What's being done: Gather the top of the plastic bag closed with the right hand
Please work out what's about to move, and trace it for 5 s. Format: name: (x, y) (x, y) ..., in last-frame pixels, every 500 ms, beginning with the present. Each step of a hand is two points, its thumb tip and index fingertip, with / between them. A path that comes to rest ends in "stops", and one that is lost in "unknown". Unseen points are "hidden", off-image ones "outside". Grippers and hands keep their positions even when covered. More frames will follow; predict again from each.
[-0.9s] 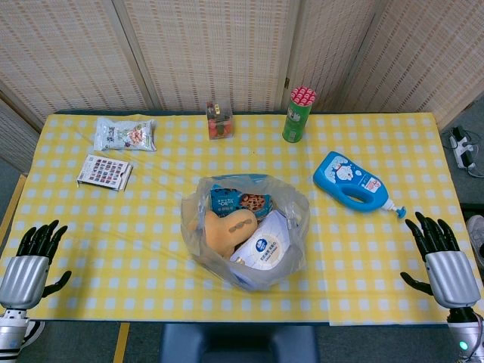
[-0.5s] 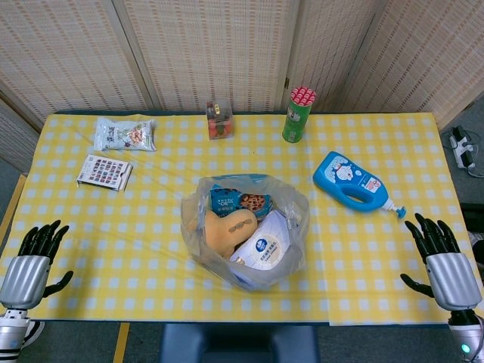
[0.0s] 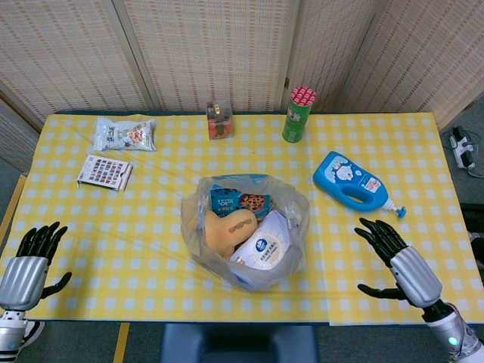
left robot hand: (70, 274)/(66, 228) (68, 268)/(62, 222) (59, 267)/(48, 221) (48, 269)/(34, 222) (44, 269)/(29, 223) (42, 269)/(25, 222) (37, 269)/(19, 222) (34, 269)/(15, 222) stops
right robot hand: (359, 286)/(355, 229) (320, 280)/(312, 222) (293, 279)/(273, 222) (272, 277)/(245, 221) (253, 275)/(225, 217) (239, 274)/(212, 215) (228, 274)/(200, 214) (218, 278)/(189, 216) (210, 274)/(182, 216) (208, 268)/(178, 211) (213, 244)/(183, 200)

